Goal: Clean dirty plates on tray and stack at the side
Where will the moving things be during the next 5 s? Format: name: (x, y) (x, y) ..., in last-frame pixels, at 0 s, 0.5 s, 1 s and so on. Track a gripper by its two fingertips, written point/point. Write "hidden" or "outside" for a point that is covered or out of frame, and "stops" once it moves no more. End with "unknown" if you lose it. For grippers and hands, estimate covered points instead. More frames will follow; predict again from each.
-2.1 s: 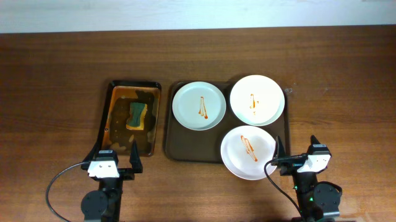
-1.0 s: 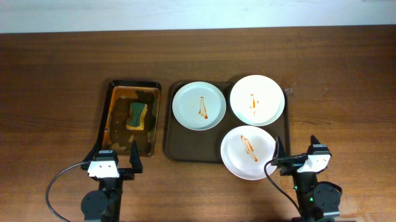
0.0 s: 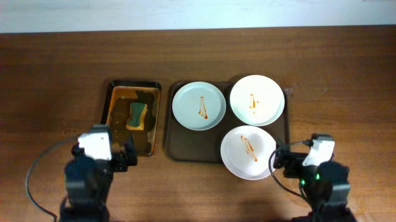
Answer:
green and yellow sponge: (137, 116) (137, 116) (137, 116) (135, 112) (134, 108) (133, 109) (133, 112) (132, 112) (127, 97) (124, 79) (130, 88)
pinkish white plate: (249, 153) (249, 153) (249, 153) (249, 153) (249, 153) (249, 153) (249, 153) (248, 151) (241, 146) (236, 147) (236, 147)
robot's left gripper: (95, 135)/(130, 134) (103, 121)/(136, 119) (122, 121)/(136, 120) (129, 115)/(140, 114) (137, 119)/(137, 119) (137, 117)/(137, 117) (134, 115)/(134, 115) (133, 115)/(133, 115) (127, 100)/(127, 100) (123, 84)/(123, 84) (125, 92)/(125, 92)
robot's right gripper: (278, 141)/(309, 144) (269, 141)/(299, 145) (269, 141)/(298, 145) (269, 141)/(298, 145) (269, 141)/(298, 145) (269, 148)/(297, 152) (277, 149)/(286, 151) (274, 152)/(276, 153) (270, 148)/(270, 149) (262, 148)/(262, 148) (262, 148)/(262, 148)

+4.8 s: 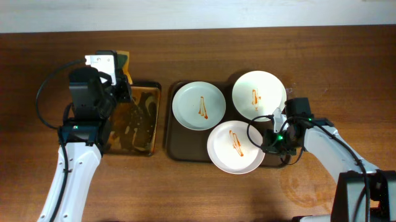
green and yellow sponge: (123, 67) (142, 119) (162, 116) (182, 112) (204, 114) (231, 137) (247, 152) (243, 148) (236, 141) (226, 131) (200, 123)
robot's left gripper: (121, 72)/(121, 72) (142, 119)/(142, 119) (154, 118)/(154, 118) (161, 117)/(161, 117) (212, 112)/(212, 112) (243, 143)/(243, 143) (247, 154)/(247, 154) (248, 156)/(248, 156) (234, 135)/(234, 135) (219, 140)/(219, 140) (198, 123)/(198, 123)

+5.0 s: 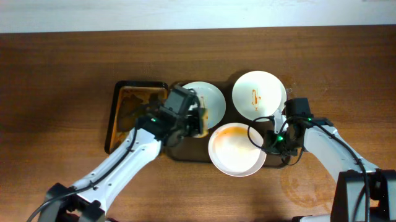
green and yellow sponge: (200, 123) (172, 120) (172, 120) (172, 120) (172, 120) (172, 120) (172, 120) (172, 120) (172, 120) (172, 120) (173, 117)
pinkish white plate: (237, 150) (240, 154) (252, 155) (254, 157) (262, 146) (252, 122) (243, 102) (270, 109) (332, 117) (323, 122) (320, 124)
robot's left gripper: (198, 123)/(198, 123) (171, 120)/(171, 120) stops
robot's right gripper: (263, 149)/(266, 150) (268, 156)/(268, 156) (281, 155)/(281, 155) (282, 155)/(282, 155) (293, 145)/(293, 145) (276, 113)/(276, 113) (268, 104)/(268, 104) (300, 110)/(300, 110) (355, 136)/(355, 136) (337, 125)/(345, 133) (245, 112)/(251, 113)

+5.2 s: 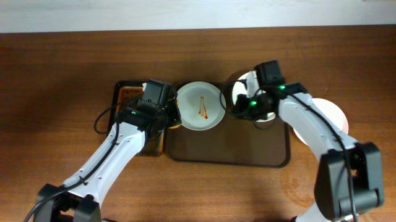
green and yellow sponge: (174, 115) (174, 115) (185, 114) (199, 113) (209, 122) (215, 128) (204, 120) (187, 114) (169, 115) (161, 115) (157, 115)
pale blue plate: (199, 106) (200, 107) (201, 113) (202, 121) (202, 121) (202, 121) (202, 121) (203, 123) (222, 120) (245, 112) (268, 104)
robot's left gripper: (172, 115)/(172, 115) (172, 114)/(172, 114) (172, 114)/(172, 114) (204, 115)/(204, 115) (212, 125)/(212, 125) (216, 130)/(216, 130) (205, 120)/(205, 120) (183, 121)/(183, 121) (170, 117)/(170, 117) (153, 114)/(153, 114) (153, 115)/(153, 115)
robot's right gripper: (230, 113)/(235, 114) (222, 116)/(226, 117) (226, 126)/(226, 126) (226, 127)/(227, 127) (226, 127)/(227, 127) (226, 127)/(227, 127) (227, 128)/(227, 128) (227, 130)/(228, 130) (246, 121)/(246, 121) (248, 108)/(248, 108) (259, 102)/(259, 102)

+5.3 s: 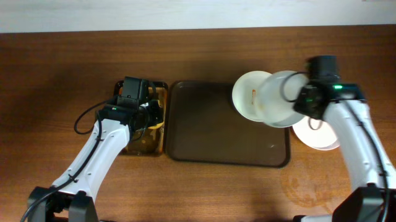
green and yellow sponge: (155, 115) (155, 115) (155, 115) (155, 115) (176, 113) (197, 112) (220, 123) (231, 133) (206, 118) (172, 108) (150, 114)
pale blue plate: (283, 99) (338, 109) (320, 125) stops
cream white plate: (259, 96) (259, 96) (259, 96) (259, 96) (240, 109) (220, 122) (220, 122) (220, 122) (220, 123) (224, 121) (242, 108)
robot's left gripper: (153, 116)/(153, 116) (153, 116)/(153, 116) (153, 116)/(153, 116) (153, 116)/(153, 116) (156, 116)/(156, 116) (197, 113)/(197, 113) (221, 125)/(221, 125) (229, 135)/(229, 135) (205, 120)/(205, 120) (171, 112)/(171, 112) (146, 116)/(146, 116)
robot's right gripper: (313, 109)/(313, 109) (360, 128)/(361, 128) (318, 109)/(327, 115) (276, 111)/(283, 114) (273, 119)/(274, 119) (245, 128)/(245, 128) (245, 128)/(245, 128) (245, 128)/(245, 128) (245, 129)/(245, 129) (247, 128)/(247, 128) (286, 103)/(286, 103)

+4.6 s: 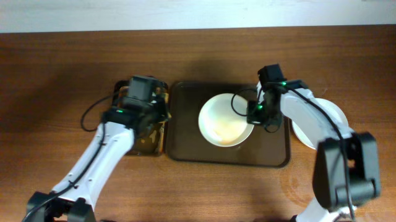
green and yellow sponge: (161, 108) (147, 115) (139, 118) (140, 119) (144, 119) (136, 117) stops
cream white plate: (226, 120) (246, 105) (255, 99) (257, 101) (321, 115) (322, 116) (320, 123) stops
robot's left gripper: (160, 109)/(160, 109) (144, 119)/(144, 119) (135, 125)/(135, 125) (140, 121)/(140, 121) (143, 121)/(143, 121) (129, 115)/(145, 112) (131, 119)/(147, 116) (134, 109)/(134, 109) (130, 115)/(141, 113) (135, 121)/(141, 120) (121, 102)/(140, 99)
robot's right gripper: (253, 122)/(253, 122) (285, 98)/(285, 98) (277, 95)/(277, 95) (284, 101)/(284, 101) (346, 132)/(346, 132) (348, 133)/(348, 133) (342, 130)/(348, 135) (307, 120)/(313, 123) stops

